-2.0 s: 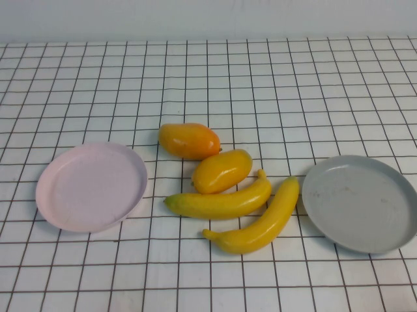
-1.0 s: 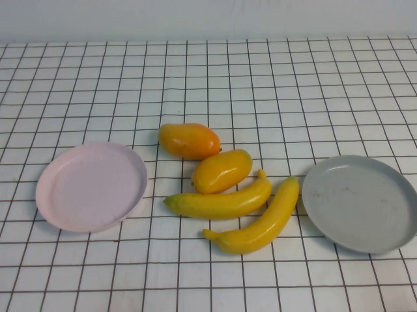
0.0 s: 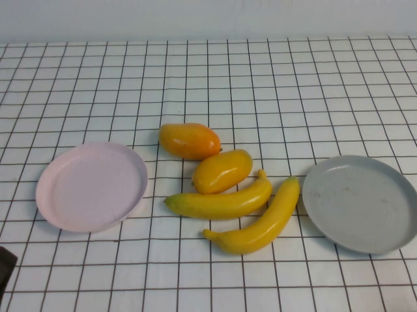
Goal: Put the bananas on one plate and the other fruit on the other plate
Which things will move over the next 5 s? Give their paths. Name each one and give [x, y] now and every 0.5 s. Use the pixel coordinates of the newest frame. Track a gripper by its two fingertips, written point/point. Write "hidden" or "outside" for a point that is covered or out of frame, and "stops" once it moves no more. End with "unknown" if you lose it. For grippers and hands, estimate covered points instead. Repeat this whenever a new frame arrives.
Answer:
yellow mango: [222, 171] [222, 171] [222, 171] [222, 171] [219, 169] [210, 153] [134, 143] [85, 166] [81, 174] [94, 180] [96, 177]
robot's left gripper: [2, 258]/[2, 258] [22, 211]/[22, 211] [84, 169]/[106, 182] [197, 130]/[228, 156] [212, 158]/[238, 183] [204, 151]/[224, 172] [134, 115]/[162, 133] [67, 166]/[97, 178] [61, 162]/[96, 176] [83, 136]/[115, 159] [184, 116]/[187, 152]

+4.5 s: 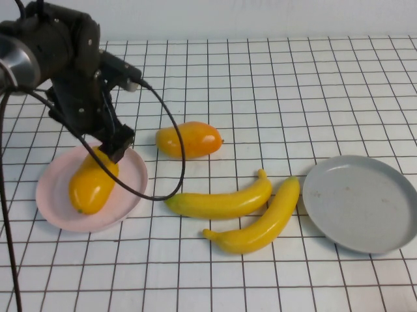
yellow mango: [94, 180] [96, 177] [85, 175] [82, 175] [79, 173] [76, 171] stops
orange mango: [189, 140] [189, 138] [191, 134] [185, 143] [156, 164] [127, 186] [111, 198] stops
robot's left gripper: [83, 136]/[115, 159] [184, 116]/[187, 152] [192, 119]/[198, 153] [186, 130]/[197, 155] [142, 135]/[166, 152] [105, 188]/[133, 197] [91, 171]/[126, 181] [76, 95]/[107, 108] [15, 180]/[15, 180] outside outside

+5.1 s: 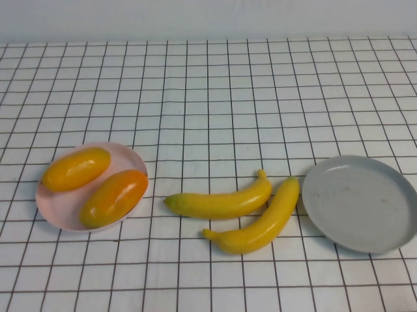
yellow banana: [262, 226] [262, 226] [262, 226] [262, 226] [262, 226] [262, 226] [262, 226] [262, 226] [262, 226] [261, 226] [254, 225]
robot's right gripper: outside outside outside outside outside outside outside [410, 252]/[410, 252] [356, 242]/[356, 242] [277, 209]/[306, 203] [244, 222]/[273, 225]

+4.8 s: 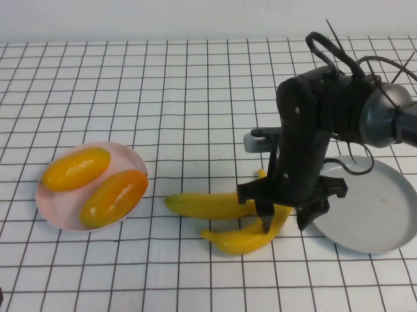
yellow banana: [261, 226] [243, 224] [280, 215] [355, 202] [385, 197] [387, 199] stops
yellow banana: [223, 202] [209, 199] [200, 198] [196, 197] [194, 197] [194, 197] [194, 197] [196, 192] [232, 175] [350, 184] [353, 192]
robot's right gripper: [267, 230]/[297, 228] [228, 218]/[256, 224] [239, 218]/[260, 220] [349, 194]/[373, 187] [380, 197]/[409, 192] [312, 160]/[344, 154] [208, 147]/[237, 144] [201, 173]/[228, 173] [216, 124]/[235, 119] [349, 143]/[367, 134] [345, 167]/[361, 155]

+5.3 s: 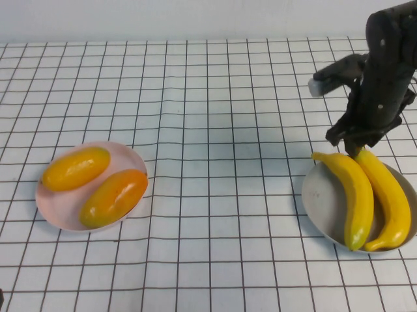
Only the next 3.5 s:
robot's right gripper: [351, 152]/[366, 144] [355, 114]/[355, 114] outside outside outside outside outside outside

